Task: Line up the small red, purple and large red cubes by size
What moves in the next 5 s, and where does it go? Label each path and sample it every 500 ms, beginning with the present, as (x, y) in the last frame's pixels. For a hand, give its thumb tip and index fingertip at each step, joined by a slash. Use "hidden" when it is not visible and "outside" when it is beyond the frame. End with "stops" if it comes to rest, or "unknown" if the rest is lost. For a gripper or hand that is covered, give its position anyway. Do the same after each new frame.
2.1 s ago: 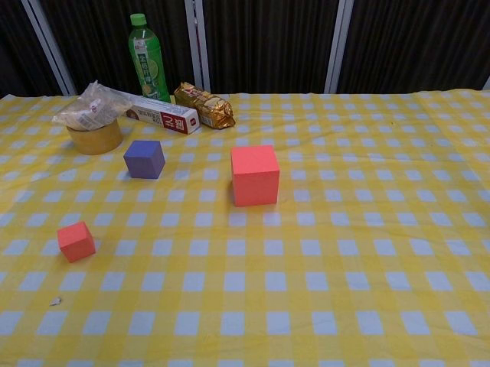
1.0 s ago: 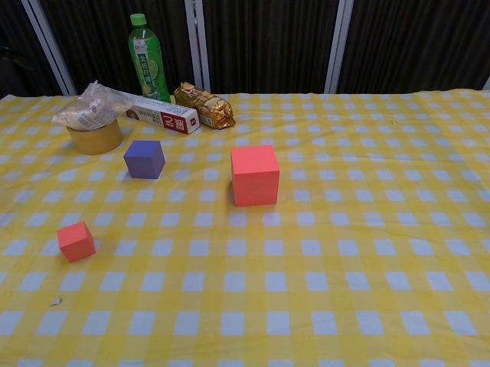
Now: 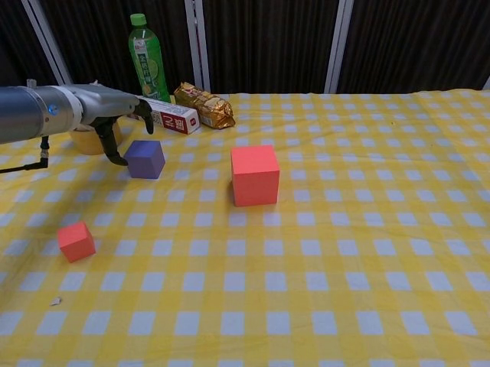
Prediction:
purple cube: (145, 159) (153, 160) (164, 161) (180, 173) (199, 180) (207, 182) (211, 181) (211, 181) (211, 181) (211, 181) (217, 182)
five-fingered robot hand: (126, 164)/(151, 132) (137, 168)/(156, 138) (151, 171)/(164, 142) (168, 185)/(176, 154) (188, 192)/(194, 161) (198, 194)/(202, 163) (201, 192)/(207, 162) (195, 189)/(206, 159) (184, 179)/(199, 148) (159, 195)/(180, 171) (178, 205)/(198, 183)

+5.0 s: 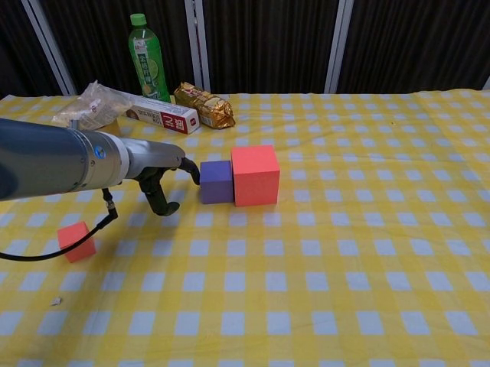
small red cube: (77, 242) (77, 242) (77, 242) (77, 242) (77, 242) (77, 242) (77, 242) (79, 242) (83, 213) (123, 187) (160, 182)
five-fingered robot hand: (178, 205)/(198, 183) (167, 194)/(188, 169) (106, 187)/(142, 147) (45, 213)/(99, 180) (21, 241)/(79, 209) (52, 244)/(96, 222) (57, 239)/(93, 222) (63, 244)/(91, 232) (70, 218)/(91, 201) (113, 195)/(125, 172) (151, 190)/(157, 167)

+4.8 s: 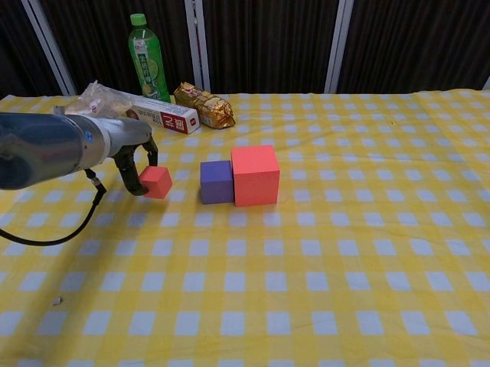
small red cube: (155, 182) (167, 184) (181, 190) (185, 188) (183, 185) (185, 187) stops
five-fingered robot hand: (147, 190)/(153, 167) (159, 192)/(164, 169) (174, 198)/(177, 175) (179, 196)/(181, 174) (177, 194)/(179, 171) (179, 196)/(181, 172) (171, 193)/(174, 172) (144, 186)/(155, 168) (118, 199)/(136, 187) (138, 205)/(157, 190) (149, 213)/(171, 190)

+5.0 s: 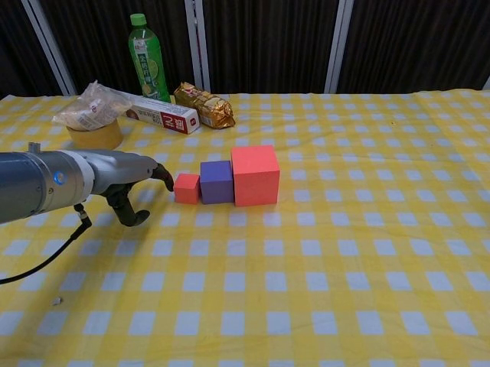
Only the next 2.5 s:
five-fingered robot hand: (149, 213)/(171, 190) (152, 215)/(175, 193) (157, 218)/(179, 195) (159, 219)/(181, 196) (150, 216)/(175, 189) (40, 187)/(71, 111)

